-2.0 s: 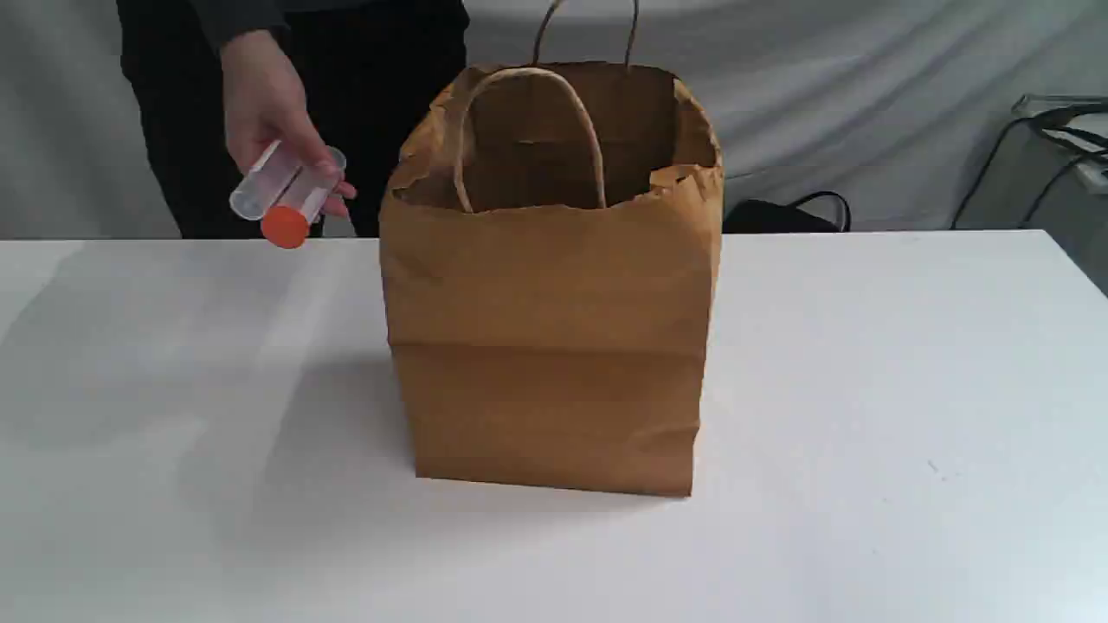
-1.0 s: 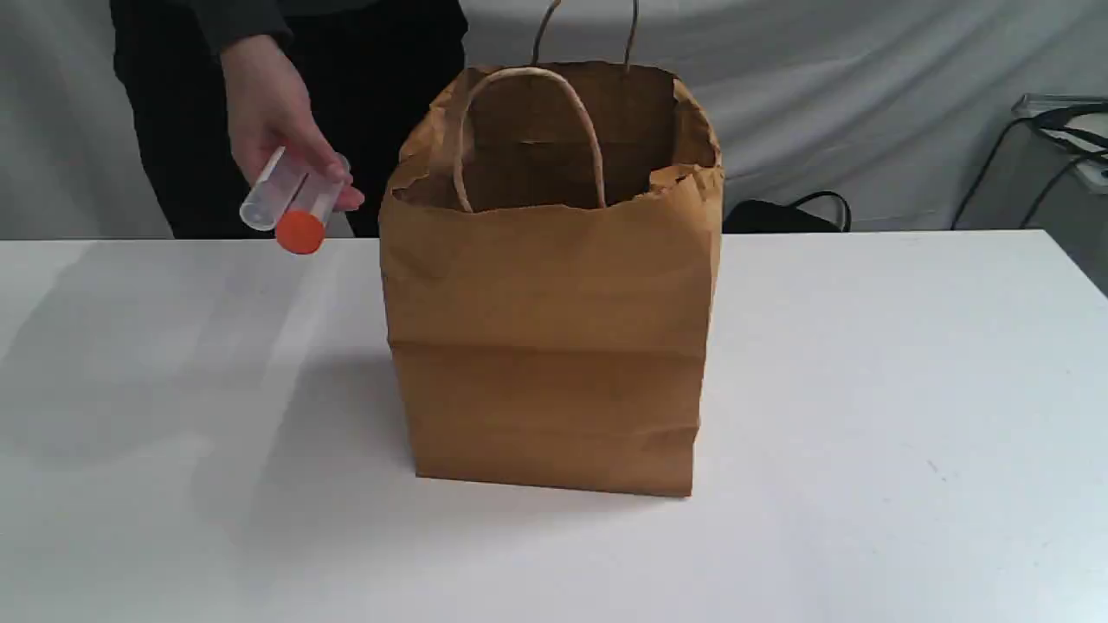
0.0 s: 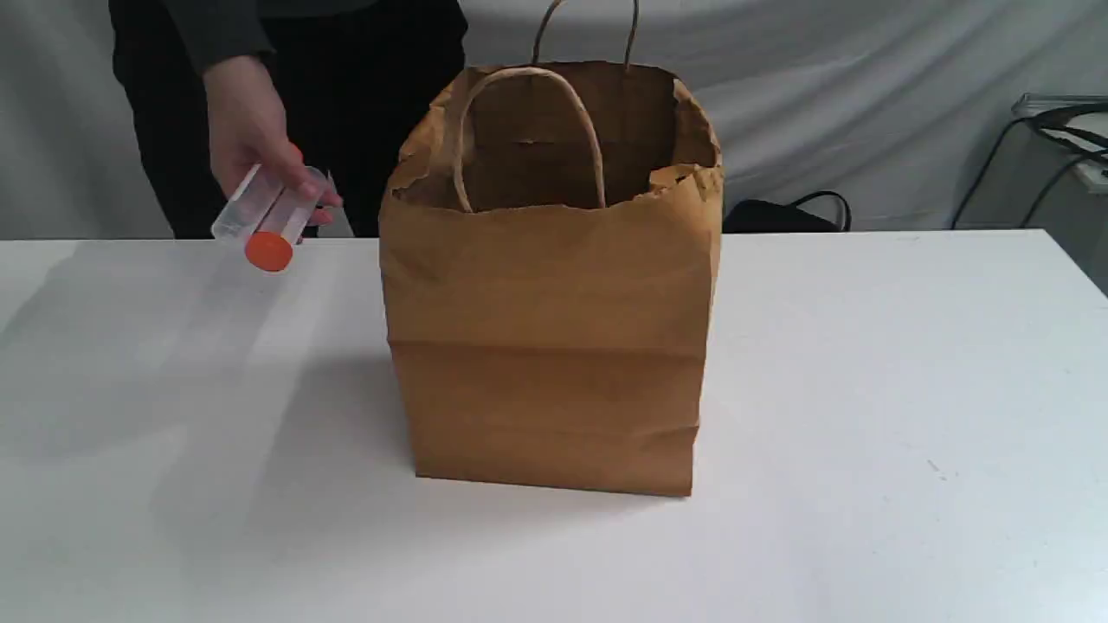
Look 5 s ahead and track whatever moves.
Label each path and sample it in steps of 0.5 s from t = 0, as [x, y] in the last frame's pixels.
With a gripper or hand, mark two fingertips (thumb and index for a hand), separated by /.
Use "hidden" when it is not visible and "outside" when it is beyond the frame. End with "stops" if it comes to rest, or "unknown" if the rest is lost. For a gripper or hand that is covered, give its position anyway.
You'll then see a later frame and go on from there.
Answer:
clear tube with orange cap: [286, 220] [285, 219] [284, 218] [287, 218] [293, 219] [294, 220] [315, 215] hidden hidden [376, 192] hidden
clear plastic tube: [248, 204] [247, 204] [246, 203] [251, 202] [255, 203] [258, 204] [277, 201] [390, 152] [365, 165] [346, 173] [353, 166]
left gripper: outside outside outside [502, 45]/[464, 73] [495, 82]/[459, 107] [485, 97]/[464, 114] [487, 97]/[471, 113] [488, 97]/[473, 113] [488, 97]/[473, 113] [489, 97]/[473, 113] [479, 105]/[464, 120]
right gripper: outside outside outside outside outside outside outside [762, 24]/[807, 59] [617, 80]/[690, 113] [505, 126]/[588, 155] [518, 132]/[551, 152]
human hand: [315, 192]/[339, 202] [312, 191]/[337, 201] [310, 191]/[334, 200] [313, 190]/[336, 199] [316, 185]/[342, 199] [317, 185]/[343, 201] [336, 180]/[364, 197] [384, 151]/[407, 159] [382, 149]/[402, 164] [383, 145]/[399, 166] [394, 120]/[405, 139]

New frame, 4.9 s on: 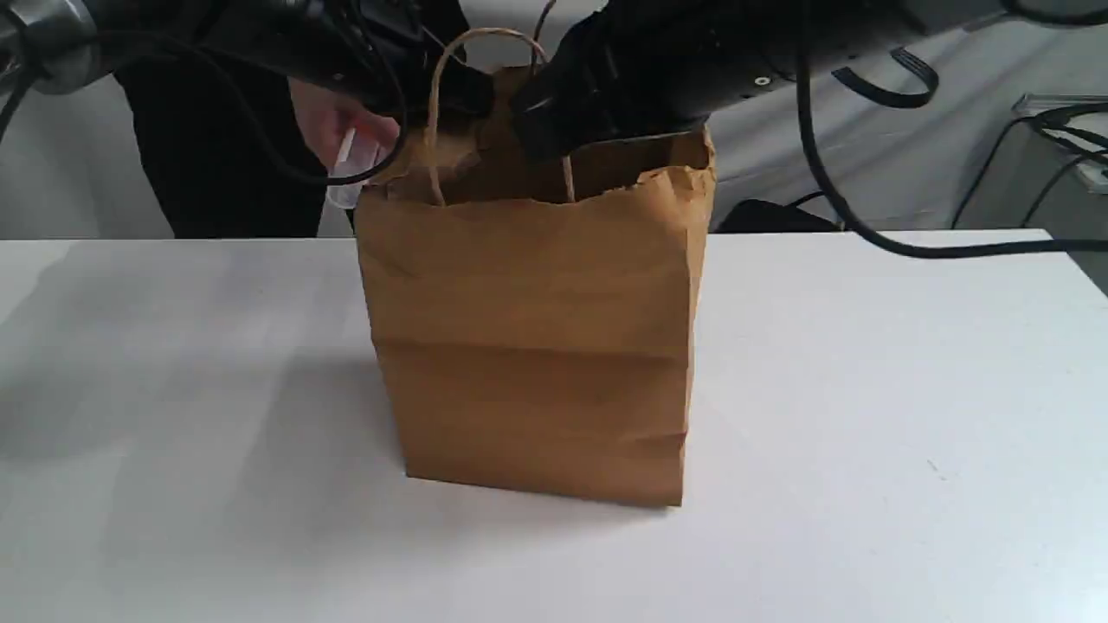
brown paper bag: [535, 286] [597, 254] [599, 268] [582, 287] [534, 311] [487, 336] stops
left gripper: [490, 99]/[474, 114] [436, 132]/[424, 145] [439, 136]/[427, 150] [441, 137]/[428, 151] [438, 134]/[424, 148] [436, 132]/[421, 145] [443, 130]/[415, 147] [420, 108]/[401, 121] [380, 101]/[365, 117] [325, 60]/[311, 79] outside
right gripper: [518, 132]/[551, 152] outside outside outside outside [528, 209]/[580, 235] [495, 196]/[616, 225] [497, 172]/[628, 202] [548, 99]/[719, 146] [623, 121]/[764, 187] outside
human hand: [391, 138]/[402, 159] [405, 47]/[419, 59] outside outside outside [183, 133]/[168, 151] [132, 76]/[106, 74] [39, 96]/[23, 102] outside outside outside

